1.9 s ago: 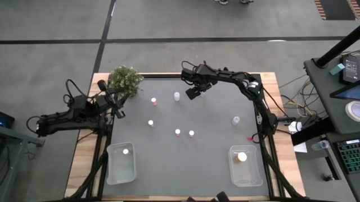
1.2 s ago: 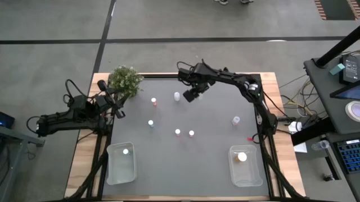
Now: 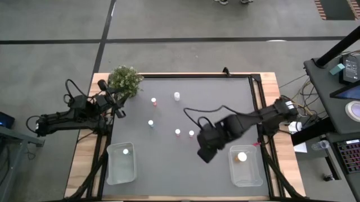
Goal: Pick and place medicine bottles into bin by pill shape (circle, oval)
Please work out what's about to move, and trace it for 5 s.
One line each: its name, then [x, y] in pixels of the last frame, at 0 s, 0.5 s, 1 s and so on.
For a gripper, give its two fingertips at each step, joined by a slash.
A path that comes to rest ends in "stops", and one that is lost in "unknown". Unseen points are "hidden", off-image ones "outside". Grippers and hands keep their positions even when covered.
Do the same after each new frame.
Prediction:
robot's left gripper: [132, 88]/[135, 94] [136, 91]/[138, 96] [156, 103]/[157, 109] [172, 105]/[172, 111] stops
robot's right gripper: [210, 151]/[213, 148] [236, 167]/[240, 164] [247, 166]/[251, 164] [244, 174]/[248, 171] [240, 176]/[244, 172] [239, 177]/[243, 173] [241, 180]/[245, 175] [243, 179]/[249, 175] [246, 182]/[250, 175] [247, 179]/[249, 173] [248, 176]/[250, 175]

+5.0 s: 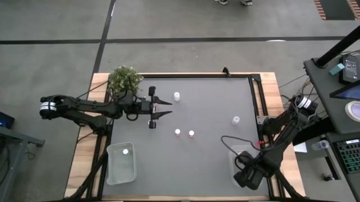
robot's right gripper: [248, 176]/[250, 175] [250, 178]/[250, 178] [248, 179]/[248, 179] [254, 182]/[254, 182] [253, 182]/[253, 182] [251, 180]/[251, 180] [251, 180]/[251, 180] [249, 181]/[249, 181] [246, 176]/[246, 176] [247, 176]/[250, 175] [246, 179]/[249, 172]

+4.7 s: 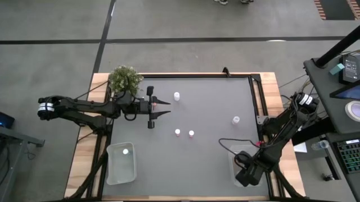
clear bottle with white cap: hidden hidden [241, 173] [241, 173] [237, 170] [222, 152] [207, 135] [196, 124] [194, 117] stops
robot's left gripper: [170, 104]/[170, 110] [170, 104]/[170, 110] [170, 103]/[171, 109] [170, 103]/[170, 109] [170, 103]/[170, 109] [173, 105]/[173, 111] [179, 106]/[179, 112] [179, 116]/[178, 122] [184, 115]/[182, 125] [192, 115]/[191, 125] [193, 114]/[191, 124]
robot's right gripper: [246, 177]/[249, 174] [247, 179]/[248, 172] [246, 177]/[247, 172] [246, 179]/[247, 174] [243, 172]/[244, 167] [226, 148]/[228, 143] [207, 135]/[209, 130] [192, 131]/[193, 126] [192, 118]/[193, 114] stops

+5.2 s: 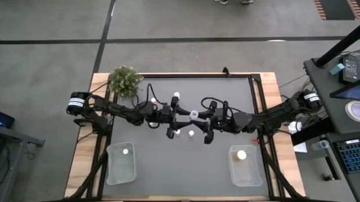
clear bottle with white cap: [193, 116] [193, 116] [193, 116] [180, 146] [167, 166] [163, 166] hidden hidden hidden hidden hidden
robot's left gripper: [193, 115]/[192, 123] [192, 117]/[192, 122] [192, 118]/[192, 122] [192, 120]/[192, 121] [184, 130]/[184, 130] [171, 153]/[171, 153] [161, 163]/[161, 163] [164, 166]/[170, 169] [165, 164]/[172, 168] [166, 162]/[170, 165] [182, 138]/[184, 143]
robot's right gripper: [191, 119]/[192, 114] [191, 119]/[192, 114] [191, 121]/[193, 113] [192, 119]/[193, 114] [202, 124]/[203, 122] [207, 128]/[207, 127] [207, 129]/[207, 128] [207, 129]/[207, 128] [207, 129]/[207, 128] [207, 129]/[207, 128] [207, 137]/[207, 136]

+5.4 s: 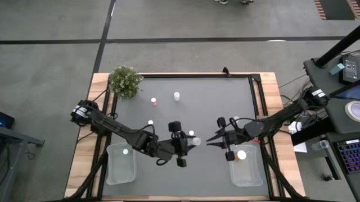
clear bottle with white cap: [195, 142] [195, 143] [195, 143] [196, 144] [224, 156] [242, 165] [244, 167] [243, 169] stops
robot's left gripper: [195, 138]/[196, 143] [195, 138]/[196, 144] [195, 139]/[196, 144] [195, 136]/[196, 146] [195, 134]/[196, 146] [196, 133]/[198, 145] [198, 130]/[201, 143] [198, 127]/[202, 139] [197, 127]/[200, 139] [185, 130]/[186, 141] [177, 128]/[178, 138]
robot's right gripper: [207, 143]/[206, 141] [198, 148]/[196, 139] [195, 147]/[194, 141] [195, 147]/[194, 141] [225, 157]/[224, 152] [247, 174]/[245, 168] [244, 172]/[242, 167] [243, 175]/[240, 167] [242, 172]/[240, 163] [225, 150]/[226, 143] [218, 131]/[220, 125]

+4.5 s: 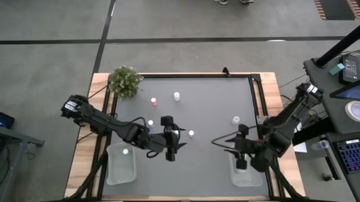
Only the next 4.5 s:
small pink bottle with white cap: [178, 133] [178, 133] [178, 133] [178, 133] [178, 131] [179, 136] [160, 149] [140, 163] [127, 163] [127, 161]
robot's left gripper: [185, 130]/[186, 141] [177, 128]/[178, 138] [177, 125]/[178, 134] [178, 126]/[180, 135] [179, 127]/[179, 131] [181, 133]/[181, 136] [157, 162]/[157, 166] [135, 169]/[135, 174] [127, 161]/[127, 165] [127, 158]/[127, 163]
robot's right gripper: [225, 150]/[226, 143] [218, 131]/[220, 125] [217, 130]/[219, 124] [217, 130]/[219, 124] [217, 130]/[219, 124] [217, 127]/[219, 122] [213, 121]/[214, 117] [211, 125]/[212, 120] stops

